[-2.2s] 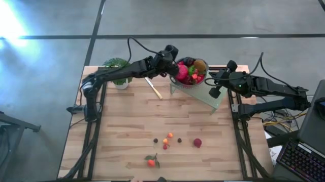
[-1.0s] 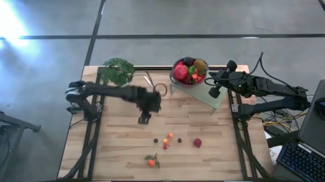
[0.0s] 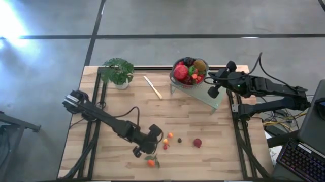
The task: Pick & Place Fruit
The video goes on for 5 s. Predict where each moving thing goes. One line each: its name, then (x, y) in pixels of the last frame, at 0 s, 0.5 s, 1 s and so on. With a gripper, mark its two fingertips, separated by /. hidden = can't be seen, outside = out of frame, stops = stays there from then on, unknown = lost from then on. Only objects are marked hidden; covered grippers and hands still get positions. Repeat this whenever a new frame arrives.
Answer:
dark blackberry: hidden hidden hidden hidden hidden hidden hidden (178, 120) (186, 106) (187, 94) (188, 85)
robot's left gripper: (158, 143)/(154, 148) (157, 144)/(152, 148) (156, 145)/(152, 147) (156, 145)/(154, 146) (156, 144)/(156, 144) (160, 141)/(159, 141) (169, 131)/(169, 131) (179, 119)/(179, 119) (188, 106)/(188, 106) (189, 90)/(189, 90) (189, 83)/(189, 83)

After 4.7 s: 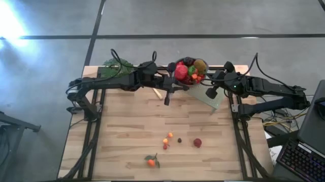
dark blackberry: (187, 88) (188, 82) (194, 83) (194, 78) (194, 61) stops
robot's left gripper: (189, 87)/(189, 87) (190, 81)/(190, 81) (195, 84)/(195, 84) (195, 76)/(195, 76) (193, 62)/(193, 62) (193, 64)/(193, 65) (193, 62)/(193, 66) (188, 77)/(188, 81) (182, 97)/(181, 100) (172, 117)/(170, 120) (168, 129)/(163, 137)
robot's right gripper: (207, 74)/(207, 74) (206, 74)/(206, 74) (212, 72)/(212, 72) stops

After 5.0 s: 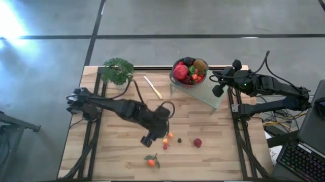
tangerine with leaves: (152, 162) (152, 162) (152, 162) (152, 162) (152, 162) (152, 162) (152, 162) (153, 162) (161, 156) (174, 132) (178, 122)
robot's left gripper: (168, 129)/(163, 137) (167, 141)/(162, 149) (157, 153)/(152, 161) (154, 157)/(149, 165) (153, 158)/(148, 165) (153, 159)/(148, 166) (151, 161)/(149, 164) (152, 161)/(149, 164) (161, 155)/(158, 157) (172, 131)/(171, 133) (176, 122)/(175, 123)
robot's right gripper: (213, 72)/(213, 72) (213, 72)/(213, 72) (213, 74)/(213, 74) (213, 75)/(213, 75) (212, 76)/(212, 76) (212, 76)/(212, 76) (212, 76)/(212, 76) (212, 76)/(212, 76) (200, 97)/(200, 97) (192, 118)/(191, 117) (184, 122)/(184, 116)

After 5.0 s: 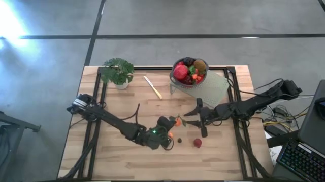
tangerine with leaves: (178, 122) (179, 121) (180, 121) (180, 120) (181, 119) (182, 112) (186, 94) (189, 76) (191, 65) stops
robot's left gripper: (176, 122)/(175, 123) (177, 121)/(176, 123) (178, 121)/(177, 122) (179, 120)/(177, 122) (179, 119)/(177, 123) (178, 118)/(176, 123) (178, 118)/(176, 123) (178, 117)/(177, 123) (178, 117)/(177, 123) stops
robot's right gripper: (184, 122)/(184, 116) (180, 120)/(180, 114) (180, 116)/(180, 113) (180, 115)/(180, 114) (180, 115)/(180, 115) (184, 108)/(184, 108) (190, 86)/(190, 86) (194, 64)/(194, 64) (192, 57)/(192, 57) (191, 60)/(192, 60) (193, 63)/(195, 58)

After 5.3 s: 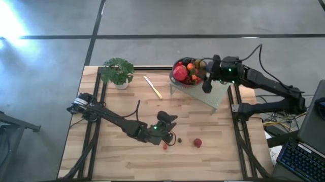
dark red lychee: (198, 143) (198, 143) (198, 143) (198, 143) (198, 143) (198, 143) (198, 143) (198, 143) (198, 142) (195, 139) (194, 129)
robot's left gripper: (177, 116)/(176, 122) (173, 135)/(170, 144) (167, 143)/(163, 152) (167, 143)/(162, 152) (167, 142)/(162, 150) (168, 139)/(163, 147) (168, 132)/(165, 141) (166, 122)/(164, 133) (158, 110)/(158, 122) (156, 103)/(156, 115) (155, 102)/(156, 114)
robot's right gripper: (194, 74)/(197, 69) (193, 96)/(194, 91) (193, 98)/(194, 92) (194, 99)/(195, 94) (198, 125)/(199, 120) (199, 141)/(201, 135) (196, 151)/(199, 141) (195, 147)/(200, 138) (195, 145)/(198, 138) (192, 142)/(195, 136) (191, 134)/(193, 127)

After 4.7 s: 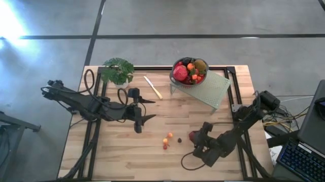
dark red lychee: (193, 136) (194, 124) (197, 105) (197, 84) (194, 78) (192, 77) (192, 77) (193, 80) stops
robot's left gripper: (155, 102)/(156, 114) (155, 102)/(156, 114) (155, 101)/(156, 113) (155, 101)/(156, 113) (155, 101)/(157, 113) (155, 101)/(157, 113) (155, 101)/(157, 113) (156, 102)/(157, 115) (160, 112)/(160, 124) (162, 118)/(161, 129) (162, 117)/(161, 128)
robot's right gripper: (190, 139)/(193, 132) (192, 127)/(194, 120) (194, 107)/(197, 101) (193, 87)/(197, 81) (190, 81)/(194, 76) (189, 77)/(193, 72) (186, 79)/(191, 73) (188, 78)/(194, 70) (190, 90)/(192, 82) (192, 127)/(191, 119) (189, 145)/(188, 137)

